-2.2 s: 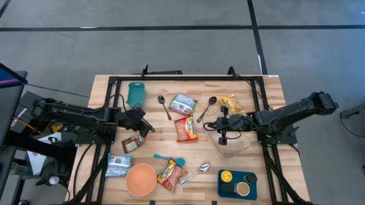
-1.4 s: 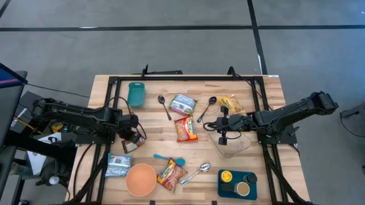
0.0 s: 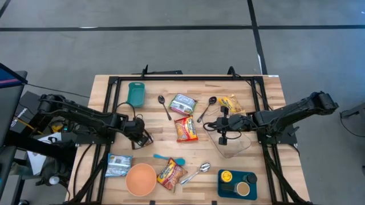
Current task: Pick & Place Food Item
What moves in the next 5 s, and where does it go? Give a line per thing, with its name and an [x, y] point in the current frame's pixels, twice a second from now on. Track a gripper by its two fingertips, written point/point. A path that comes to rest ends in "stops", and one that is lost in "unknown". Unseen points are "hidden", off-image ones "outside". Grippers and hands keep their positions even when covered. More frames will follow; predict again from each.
brown snack packet: [142, 141] [143, 140] [144, 140] [145, 139] [145, 139] [145, 139] [145, 139] [145, 139] [147, 140] [151, 140] [151, 140]
robot's left gripper: [143, 139]/[143, 139] [148, 136]/[148, 136] [142, 135]/[142, 135] [135, 134]/[135, 134] [132, 135]/[132, 135] [131, 135]/[134, 135] [133, 138]/[137, 138] [134, 138]/[137, 138] [136, 138]/[138, 138] [139, 138]/[140, 138] [138, 138]/[141, 138]

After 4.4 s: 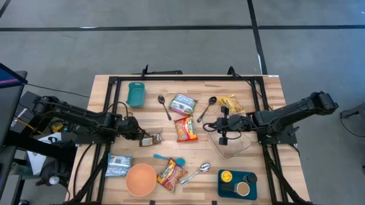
brown snack packet: [151, 140] [151, 140] [151, 140] [152, 140] [153, 140] [158, 138] [165, 137] [166, 136] [164, 135] stops
robot's left gripper: [139, 138]/[140, 138] [139, 138]/[140, 138] [139, 138]/[143, 139] [141, 139]/[143, 139] [143, 138]/[143, 138] [148, 134]/[148, 134] [157, 130]/[157, 130] [161, 129]/[161, 129] [162, 130]/[162, 130] stops

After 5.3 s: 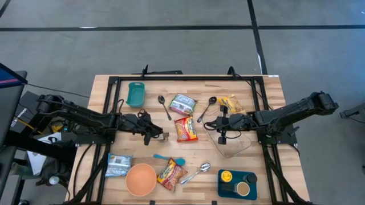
brown snack packet: [163, 137] [163, 137] [163, 137] [163, 137] [163, 137] [163, 137] [163, 137] [165, 135] [171, 131] [180, 126] [188, 121]
robot's left gripper: [163, 130]/[163, 132] [162, 129]/[163, 133] [160, 132]/[161, 136] [160, 132]/[161, 137] [162, 134]/[162, 138] [162, 134]/[162, 138] [162, 136]/[162, 137] [164, 136]/[164, 136] [169, 127]/[169, 128] [169, 112]/[169, 112] [186, 117]/[186, 117]
robot's right gripper: [207, 125]/[207, 124] [207, 125]/[207, 125] [207, 125]/[207, 125] [207, 125]/[207, 125] [207, 125]/[207, 125] [207, 125]/[207, 125] [207, 125]/[207, 125] [207, 125]/[207, 125] [206, 125]/[206, 124] [207, 124]/[207, 124] [209, 113]/[209, 113]

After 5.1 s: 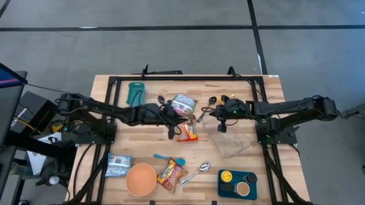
brown snack packet: [189, 120] [190, 123] [190, 126] [193, 127] [199, 127] [204, 127] [204, 127] [203, 127] [203, 127] [203, 127] [212, 129]
robot's left gripper: [189, 120]/[189, 120] [189, 126]/[189, 126] [189, 127]/[189, 127] [191, 128]/[191, 128] [199, 128]/[199, 128] [204, 128]/[204, 128] [204, 128]/[204, 128] [204, 128]/[204, 128] [203, 127]/[204, 129] [202, 125]/[203, 133] [201, 125]/[202, 133]
robot's right gripper: [209, 114]/[209, 114] [209, 122]/[209, 122] [205, 124]/[205, 124] [204, 127]/[203, 120] [204, 129]/[202, 121] [204, 130]/[203, 123] [204, 128]/[204, 125] [204, 127]/[204, 126] [204, 127]/[204, 127] [204, 126]/[204, 126] [213, 124]/[213, 124]

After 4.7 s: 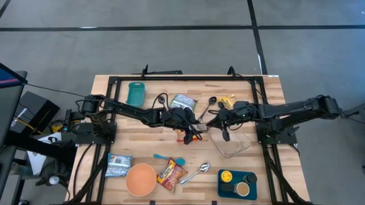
brown snack packet: [204, 127] [217, 131] [233, 147] [238, 159] [239, 169] [239, 175] stops
robot's right gripper: [206, 125]/[206, 125] [220, 127]/[220, 127] [238, 143]/[238, 143] [244, 159]/[244, 159] [244, 170]/[244, 170] [240, 174]/[240, 174] [239, 179]/[239, 179] [240, 179]/[240, 179] stops

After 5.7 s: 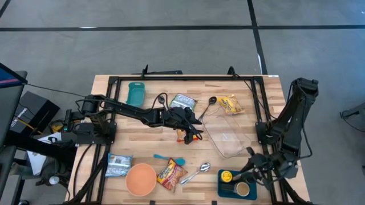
robot's left gripper: [202, 125]/[203, 132] [203, 124]/[204, 132] [203, 124]/[204, 132] [203, 124]/[204, 132] [203, 124]/[204, 132] [203, 124]/[204, 132] [192, 129]/[195, 135] [182, 136]/[184, 142] [179, 137]/[183, 143] [180, 135]/[183, 142] [179, 134]/[182, 141]
robot's right gripper: [241, 177]/[240, 173] [235, 174]/[234, 171] [234, 180]/[234, 180] [221, 156]/[221, 156] [217, 123]/[217, 122] [220, 109]/[220, 109] [221, 111]/[221, 111] stops

